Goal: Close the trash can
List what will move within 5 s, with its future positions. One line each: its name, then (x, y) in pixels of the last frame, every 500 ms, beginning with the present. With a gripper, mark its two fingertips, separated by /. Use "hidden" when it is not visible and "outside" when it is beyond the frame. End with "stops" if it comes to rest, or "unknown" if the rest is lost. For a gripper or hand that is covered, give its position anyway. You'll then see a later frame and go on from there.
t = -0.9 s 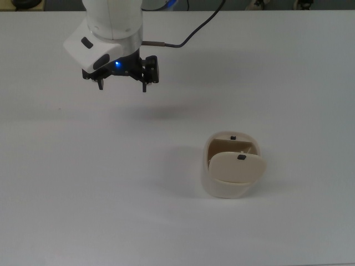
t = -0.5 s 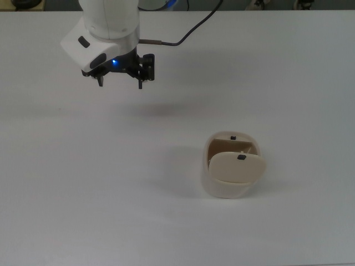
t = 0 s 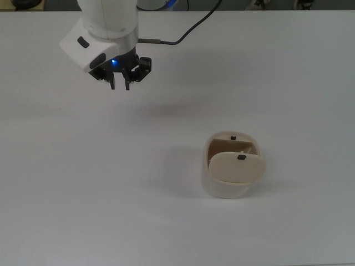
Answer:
beige trash can lid: (237, 167) (237, 167) (237, 167) (237, 167) (237, 167) (237, 167) (237, 162) (234, 158) stops
gripper: (114, 87)/(128, 87) (121, 87)/(121, 87) (126, 86)/(126, 86) (157, 108)/(157, 108) (208, 140)/(208, 140) (229, 159)/(229, 159) (240, 158)/(241, 158) (233, 155)/(234, 155) (234, 154)/(234, 154) (222, 148)/(223, 148) (168, 110)/(180, 109)

